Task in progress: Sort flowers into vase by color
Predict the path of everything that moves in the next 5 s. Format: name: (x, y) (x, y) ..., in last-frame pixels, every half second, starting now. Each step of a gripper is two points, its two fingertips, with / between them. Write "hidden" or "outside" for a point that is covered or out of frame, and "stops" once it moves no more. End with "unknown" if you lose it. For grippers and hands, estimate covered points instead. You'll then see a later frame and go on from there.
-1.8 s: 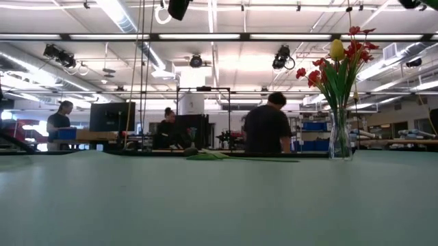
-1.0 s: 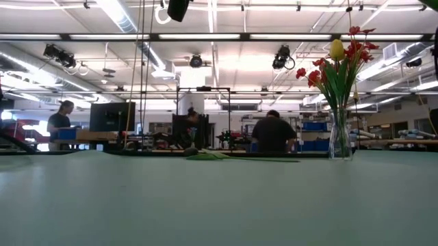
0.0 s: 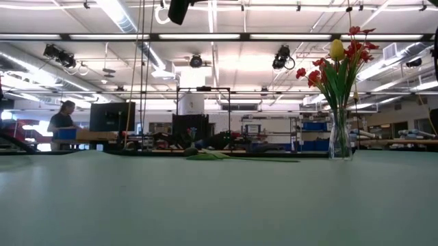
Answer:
tulip with green stem and leaves: (229, 156) (229, 156) (229, 156) (229, 156) (229, 156) (229, 156) (230, 156) (231, 156) (233, 156) (220, 70) (224, 15)
robot's left gripper: outside outside outside (219, 29)/(234, 8) (222, 69)/(235, 56) (194, 53)/(204, 41) (172, 68)/(181, 59) (161, 75)/(169, 69) (160, 77)/(168, 71) (168, 73)/(178, 65) (211, 14)/outside
robot's right gripper: outside outside outside outside/(389, 16) (314, 4)/(318, 23) (246, 96)/(255, 103) (225, 138)/(234, 141) (231, 155)/(238, 156) (237, 155)/(237, 155) (212, 67)/(212, 67) outside

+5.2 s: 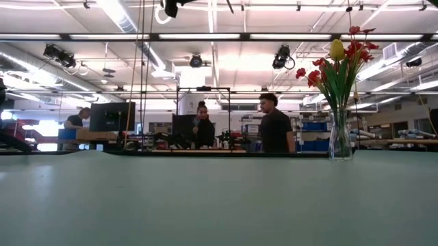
tulip with green stem and leaves: (229, 3) (222, 4) (215, 6) (213, 6) (265, 9) (330, 14) (396, 18) hidden hidden hidden hidden
robot's left gripper: outside outside outside outside (210, 20)/(215, 9) (206, 26)/(215, 10) (208, 23)/(217, 6) (208, 22)/(217, 4) (208, 23)/(216, 6) (208, 24)/(216, 8) (208, 25)/(216, 9)

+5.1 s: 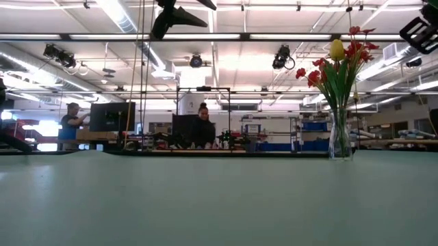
robot's left gripper: (207, 25)/(216, 9) (207, 26)/(215, 11) (207, 26)/(215, 11) (206, 30)/(214, 16) (207, 26)/(211, 18) (202, 19)/(202, 19) (172, 43)/(172, 43) (156, 61)/(156, 61) (149, 64)/(149, 64) (135, 65)/(135, 65) (119, 78)/(119, 78)
robot's right gripper: outside outside outside outside outside outside outside (356, 28)/(356, 28) (355, 47)/(355, 47) (353, 58)/(353, 58) (349, 60)/(349, 61)

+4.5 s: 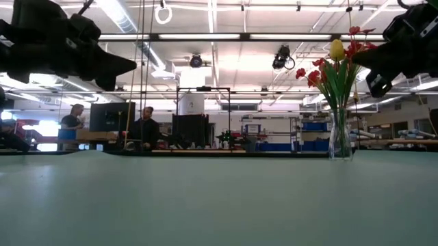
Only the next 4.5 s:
robot's left gripper: (136, 64)/(136, 64) (121, 76)/(120, 76) (113, 83)/(113, 83) stops
robot's right gripper: (352, 61)/(352, 61) (349, 60)/(349, 61) (348, 61)/(348, 61) (347, 70)/(347, 70) stops

